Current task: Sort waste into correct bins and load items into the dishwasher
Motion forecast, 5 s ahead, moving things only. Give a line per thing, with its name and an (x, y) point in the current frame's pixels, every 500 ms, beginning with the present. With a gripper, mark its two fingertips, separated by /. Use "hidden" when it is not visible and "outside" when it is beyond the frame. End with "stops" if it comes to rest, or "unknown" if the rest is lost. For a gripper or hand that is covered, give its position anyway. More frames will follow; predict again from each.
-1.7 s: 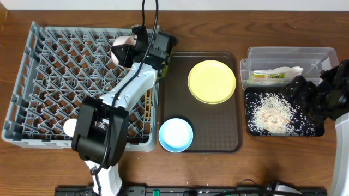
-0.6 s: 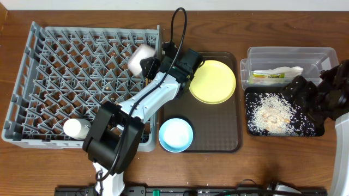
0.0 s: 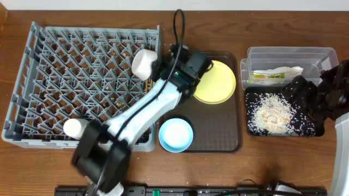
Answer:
light blue bowl: (176, 135) (182, 133) (189, 131) (200, 129) (201, 128) (192, 121) (167, 102) (124, 88) (119, 90) stops
robot's left gripper: (155, 65)/(168, 69) (188, 118)/(189, 118) (202, 130)/(203, 130) (202, 131)/(211, 135) (183, 120)/(193, 123) (186, 126)/(187, 127) (137, 92)/(138, 92) (105, 81)/(106, 81) (108, 90)/(109, 90) (108, 93)/(109, 93) (109, 84)/(110, 84)

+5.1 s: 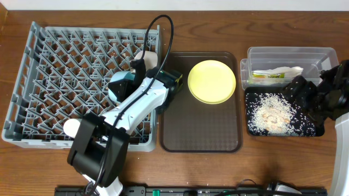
light blue bowl: (121, 88) (127, 90) (139, 100) (139, 100) (139, 100) (139, 100) hidden hidden hidden hidden hidden
robot's left gripper: (110, 85)/(110, 86) (117, 90)/(119, 90) (135, 112)/(143, 114) (155, 104)/(166, 104) (186, 87)/(200, 88) (184, 86)/(197, 88) (152, 79)/(171, 81) (149, 84)/(168, 86) (148, 84)/(168, 86) (149, 82)/(175, 85) (171, 83)/(197, 89)
robot's right gripper: (281, 90)/(302, 110) (281, 90)/(302, 110) (281, 90)/(302, 110) (281, 90)/(302, 110) (281, 90)/(302, 110) (283, 87)/(304, 107) (245, 87)/(260, 98) (213, 95)/(228, 106) (223, 101)/(223, 101) (238, 79)/(238, 79) (233, 76)/(233, 76)

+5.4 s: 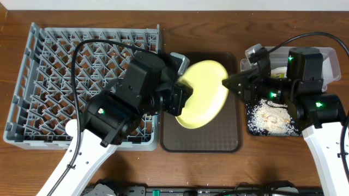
yellow plate: (201, 94) (159, 79) (123, 65) (119, 68) hidden hidden hidden (128, 72) stops
robot's left gripper: (187, 89)/(191, 91) (137, 71)/(140, 71) (118, 63)/(121, 63) (110, 67)/(114, 67) (114, 71)/(121, 73) (119, 74)/(141, 81) (119, 77)/(147, 82) (100, 100)/(134, 101) (84, 97)/(120, 94) (77, 97)/(109, 93) (91, 109)/(118, 107)
robot's right gripper: (223, 82)/(229, 78) (256, 77)/(281, 85) (274, 80)/(300, 94) stops

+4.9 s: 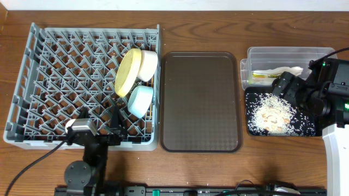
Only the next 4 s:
robot's left gripper: (87, 108)/(116, 106) (99, 112)/(125, 110) stops
robot's right gripper: (274, 83)/(300, 97) (274, 83)/(300, 97) (274, 83)/(300, 97) (272, 85)/(299, 99) (269, 96)/(303, 96) (264, 112)/(297, 110) (256, 111)/(287, 109) stops

